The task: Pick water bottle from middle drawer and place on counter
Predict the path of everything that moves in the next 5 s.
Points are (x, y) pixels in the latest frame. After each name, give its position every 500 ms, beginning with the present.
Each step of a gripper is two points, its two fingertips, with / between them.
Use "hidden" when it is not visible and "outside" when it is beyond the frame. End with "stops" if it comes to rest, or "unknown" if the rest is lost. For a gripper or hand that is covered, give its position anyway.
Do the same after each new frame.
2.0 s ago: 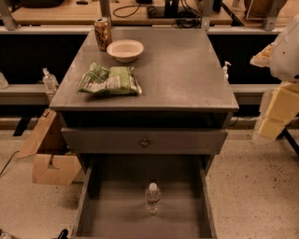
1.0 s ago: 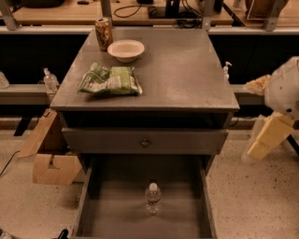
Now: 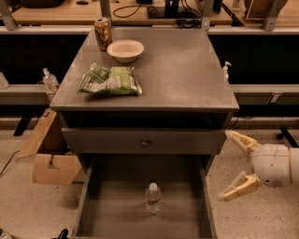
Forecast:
clear plastic water bottle: (153, 199) (153, 199) (153, 199) (153, 199) (153, 199) (153, 199) (153, 199) (151, 200) (157, 197) (167, 192) (176, 187)
white gripper with yellow fingers: (226, 133)/(220, 198) (221, 136)/(214, 201) (215, 139)/(209, 204) (192, 152)/(187, 213) (176, 162)/(172, 219) (163, 169)/(160, 222) (156, 171)/(153, 220) (147, 182)/(145, 212) (150, 181)/(148, 203) (158, 175)/(156, 195) (166, 169)/(165, 187)

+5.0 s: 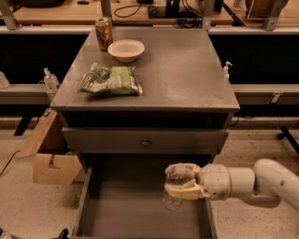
clear plastic water bottle: (176, 187) (197, 148) (216, 111) (217, 103) (216, 82) (213, 53) (206, 32) (206, 35) (206, 40) (205, 43) (204, 44)
white gripper with yellow fingers: (166, 169)/(165, 187) (188, 129)/(184, 147) (208, 91)/(202, 107) (209, 84)/(203, 99) (209, 63)/(201, 76) (207, 34)/(199, 43) (202, 15)/(195, 21) (204, 19)/(196, 24) (205, 26)/(196, 31) (203, 29)/(194, 34) (202, 29)/(192, 37)

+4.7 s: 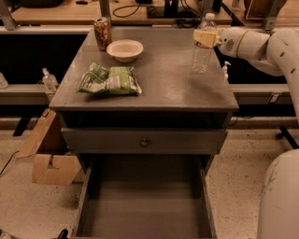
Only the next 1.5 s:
white gripper with yellow fingers: (202, 30)/(194, 35) (202, 28)/(190, 37) (202, 27)/(187, 40) (202, 26)/(185, 42)

